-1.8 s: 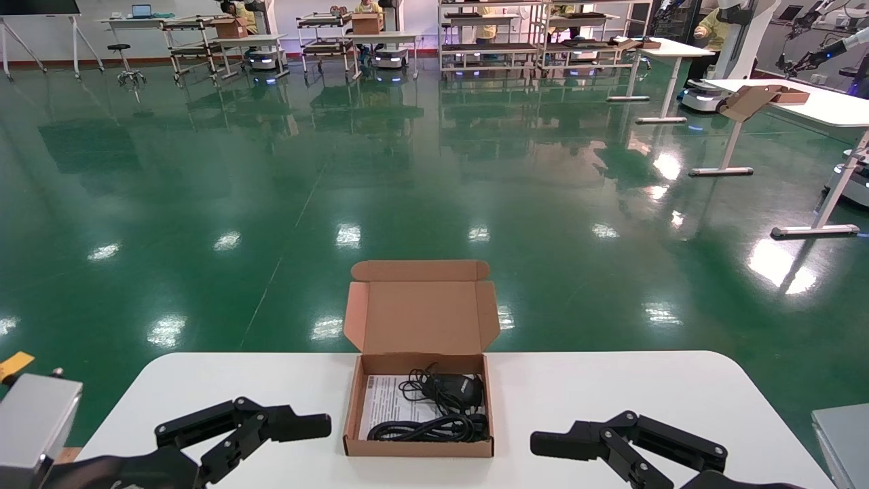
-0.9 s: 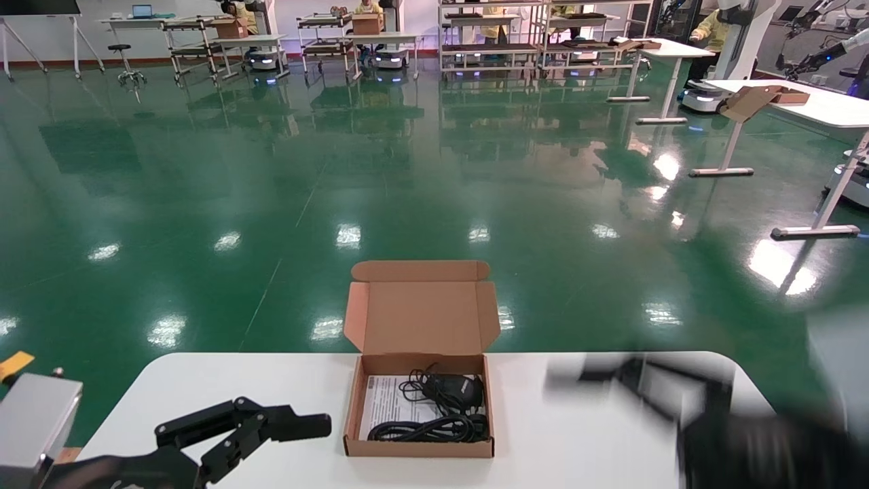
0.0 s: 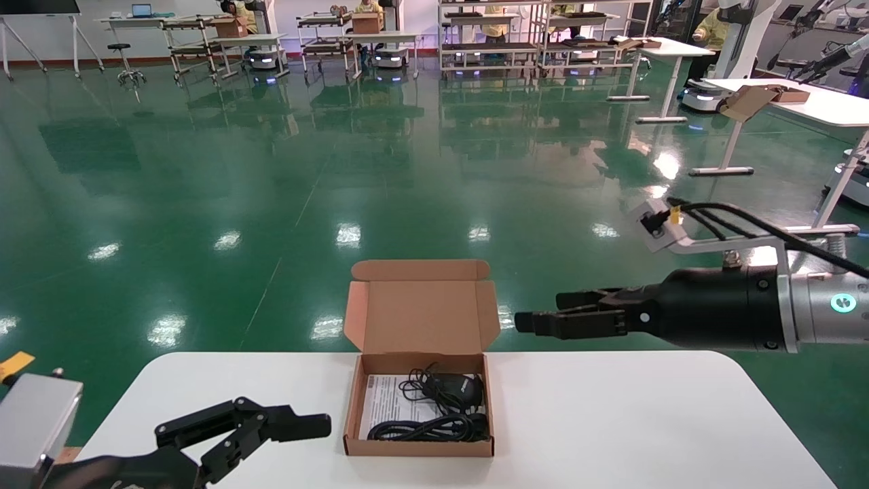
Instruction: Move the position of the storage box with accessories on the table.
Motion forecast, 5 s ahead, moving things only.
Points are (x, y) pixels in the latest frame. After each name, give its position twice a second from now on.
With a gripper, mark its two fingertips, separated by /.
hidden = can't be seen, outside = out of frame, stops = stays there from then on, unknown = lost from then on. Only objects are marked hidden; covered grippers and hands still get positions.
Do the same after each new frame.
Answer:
robot's right gripper: (534, 318)/(565, 301) (543, 301)/(579, 306) (506, 317)/(545, 327) (485, 359)/(526, 363) (480, 388)/(521, 391) (479, 412)/(520, 415) (479, 412)/(520, 414) (476, 410)/(515, 410) (479, 415)/(507, 415) (487, 423)/(498, 423) (498, 415)/(501, 415)

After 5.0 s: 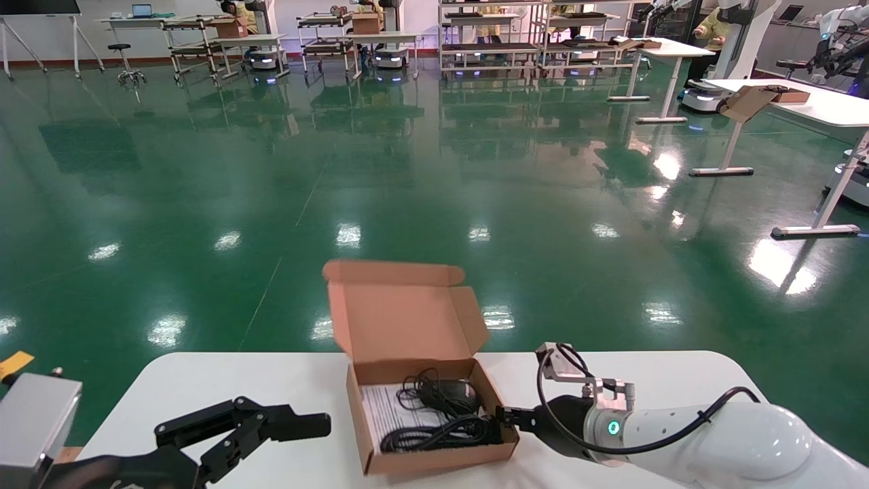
open cardboard box with accessories: (418, 374) (428, 334) (537, 311) (646, 287) (712, 285) (715, 314) (717, 344) (715, 358) (715, 367) (713, 377) (711, 383)
robot's right gripper: (498, 415)/(501, 415) (519, 363)/(521, 363) (625, 283)/(627, 283) (761, 286)/(764, 286) (815, 343)/(819, 344) (847, 389)/(850, 390) (826, 406)/(830, 407) (811, 408)/(815, 409) (814, 416)/(817, 416) (794, 410)/(805, 412) (777, 381)/(812, 387)

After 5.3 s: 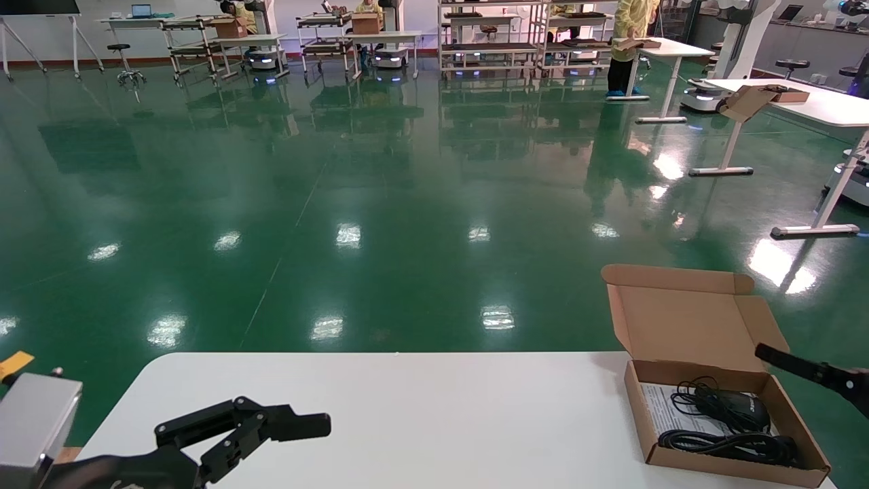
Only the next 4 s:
robot's right gripper: (761, 351)/(805, 363) (738, 306)/(777, 330) (700, 298)/(736, 315) (640, 300)/(670, 300) (590, 345)/(615, 316) outside/(565, 399) outside outside outside/(547, 488)

